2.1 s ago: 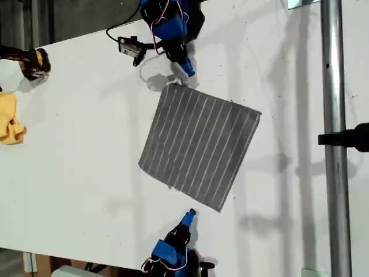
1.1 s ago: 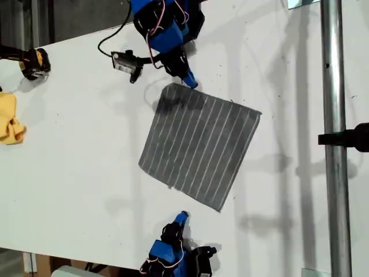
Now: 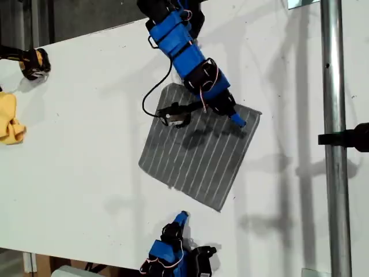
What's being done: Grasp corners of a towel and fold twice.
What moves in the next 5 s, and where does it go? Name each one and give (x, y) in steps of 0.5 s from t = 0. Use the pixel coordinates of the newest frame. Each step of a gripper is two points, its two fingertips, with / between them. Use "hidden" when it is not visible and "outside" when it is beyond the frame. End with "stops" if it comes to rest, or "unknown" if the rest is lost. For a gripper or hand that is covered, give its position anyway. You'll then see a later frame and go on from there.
gray striped towel: (199, 145) (199, 145) (199, 145) (199, 145) (199, 144) (199, 144) (199, 144) (199, 144) (198, 144) (199, 144) (207, 146)
robot's left gripper: (185, 213)/(185, 213) (186, 213)/(186, 213) (188, 214)/(188, 213) (188, 214)/(188, 214) (185, 217)/(185, 216) (192, 201)/(193, 201) (207, 198)/(222, 195) (211, 198)/(226, 194) (214, 196)/(226, 192) (212, 198)/(213, 198) (229, 206)/(230, 206)
robot's right gripper: (232, 111)/(224, 97) (247, 111)/(239, 96) (250, 113)/(242, 99) (250, 113)/(249, 112) (248, 111)/(247, 110) (247, 111)/(247, 111) (247, 111)/(247, 111) (247, 111)/(246, 111) (247, 111)/(247, 111) (247, 111)/(247, 111) (258, 108)/(258, 108)

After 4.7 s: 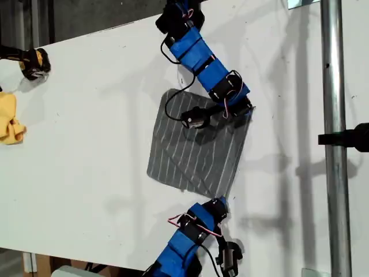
gray striped towel: (200, 145) (211, 147) (198, 146) (186, 144) (183, 143) (183, 143) (184, 143) (187, 144) stops
robot's left gripper: (219, 202)/(220, 201) (229, 208)/(231, 207) (193, 195)/(194, 195) (161, 185)/(161, 184) (158, 184)/(158, 183) (177, 190)/(178, 190) (184, 193)/(186, 191) (174, 204)/(185, 195) (173, 209)/(177, 202) (180, 209)/(182, 207) (180, 209)/(181, 206)
robot's right gripper: (247, 109)/(246, 108) (261, 106)/(261, 106) (214, 100)/(214, 100) (179, 90)/(179, 89) (175, 88)/(175, 87) (201, 93)/(201, 93) (204, 92)/(204, 89) (190, 81)/(188, 65) (182, 67)/(185, 56) (190, 68)/(195, 51) (199, 90)/(202, 70)

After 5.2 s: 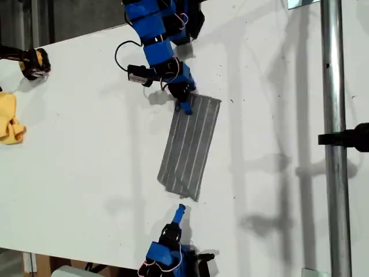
gray striped towel: (189, 145) (191, 149) (188, 132) (180, 112) (176, 127) (174, 146) (175, 159) (178, 164) stops
robot's right gripper: (191, 92)/(195, 73) (190, 105)/(192, 91) (184, 101)/(184, 100) (172, 73)/(172, 72) (166, 118)/(166, 117) (158, 143)/(158, 143) (161, 159)/(161, 159) (175, 179)/(175, 172) (139, 163)/(141, 158) (160, 96)/(160, 96) (180, 76)/(180, 75)

